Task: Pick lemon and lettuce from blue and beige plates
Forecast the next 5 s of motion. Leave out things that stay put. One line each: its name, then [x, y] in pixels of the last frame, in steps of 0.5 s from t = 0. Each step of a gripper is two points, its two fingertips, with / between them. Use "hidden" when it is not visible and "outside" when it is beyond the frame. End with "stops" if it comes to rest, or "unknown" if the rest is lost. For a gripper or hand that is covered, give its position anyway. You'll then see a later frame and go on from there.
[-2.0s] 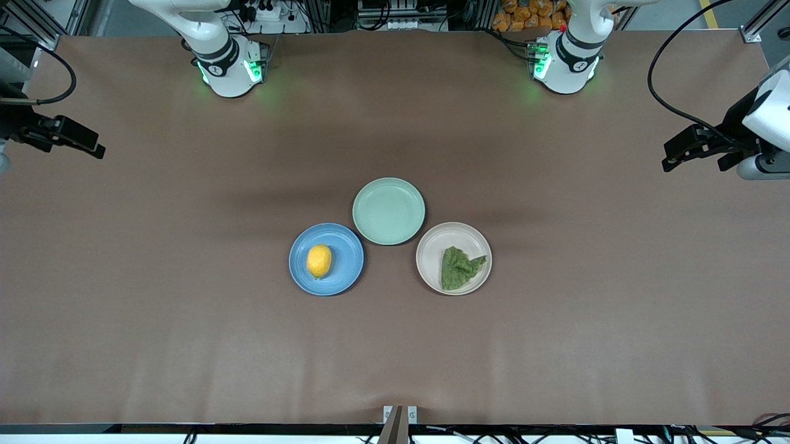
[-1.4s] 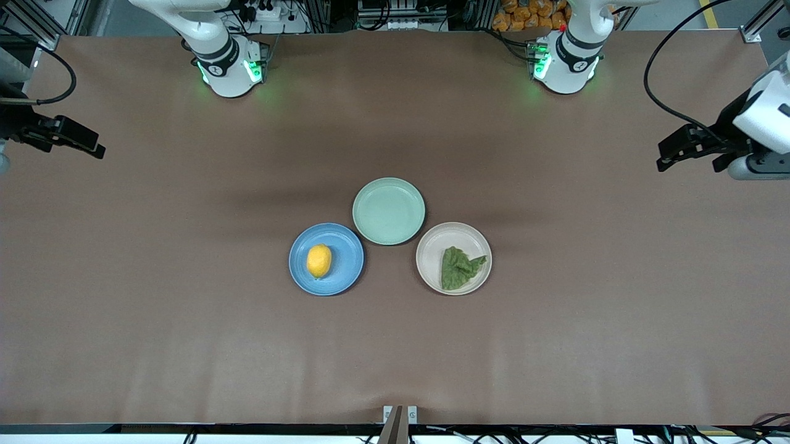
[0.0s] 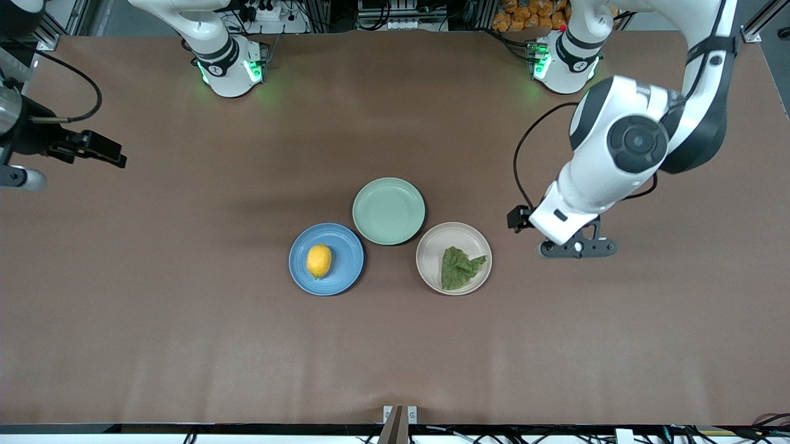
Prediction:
green lettuce leaf: [460, 268] [460, 268] [460, 268] [460, 268] hidden hidden hidden hidden [513, 279] [557, 275] [596, 281]
robot's left gripper: [518, 228]/[560, 227] [469, 261]/[505, 256] [447, 273]/[481, 268] [440, 277]/[472, 275] [440, 275]/[472, 275] [440, 274]/[466, 275] [450, 278]/[454, 278] [469, 279]/[470, 279] [507, 287]/[507, 287] [557, 285]/[558, 285] [620, 285]/[625, 284]
robot's right gripper: [76, 159]/[123, 163] [108, 198]/[150, 202] [118, 211]/[161, 214] [138, 221]/[179, 223] [165, 232]/[206, 233] [209, 247]/[246, 253] [243, 263]/[278, 268] [271, 262]/[305, 266] [289, 264]/[322, 266] [297, 263]/[329, 265] [301, 264]/[333, 266]

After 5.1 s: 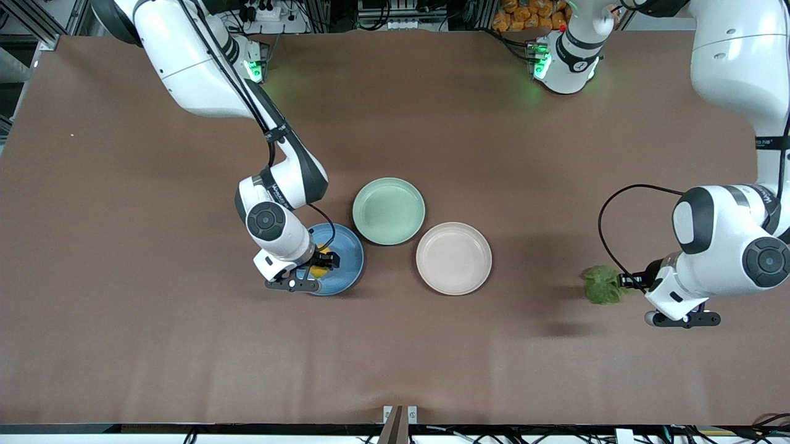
yellow lemon: [318, 260] [317, 260] [312, 258] [302, 255] [267, 249] [223, 247] [200, 249] [178, 250] [183, 252] [188, 252] [193, 250]
robot's left gripper: [622, 284]/[636, 284] [614, 266]/[653, 266] [610, 229]/[649, 227] [621, 212]/[660, 209] [633, 206]/[673, 202] [641, 207]/[683, 203] [662, 210]/[709, 208] [677, 181]/[726, 181] [687, 173]/[737, 173] stops
robot's right gripper: [302, 265]/[332, 266] [307, 266]/[327, 267] [304, 264]/[325, 265] [292, 261]/[314, 263] [255, 253]/[278, 255] [210, 253]/[234, 253] [171, 253]/[195, 252] [166, 257]/[189, 256] [175, 260]/[197, 259] [177, 257]/[198, 256] [182, 257]/[203, 255]

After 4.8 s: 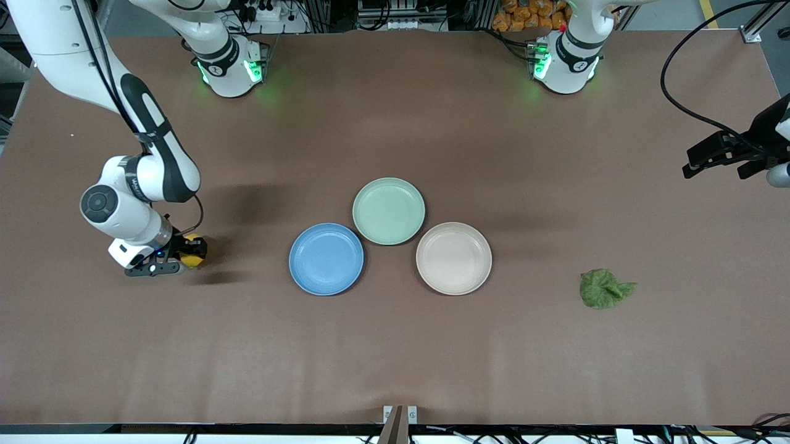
robot's right gripper: [182, 257]/[202, 256] [177, 257]/[208, 254] [163, 248]/[197, 245] [129, 232]/[168, 229] [112, 215]/[153, 217] [128, 201]/[168, 202] [108, 183]/[151, 185] [60, 177]/[112, 181] [17, 155]/[76, 159] [40, 164]/[89, 168] [47, 166]/[96, 170]

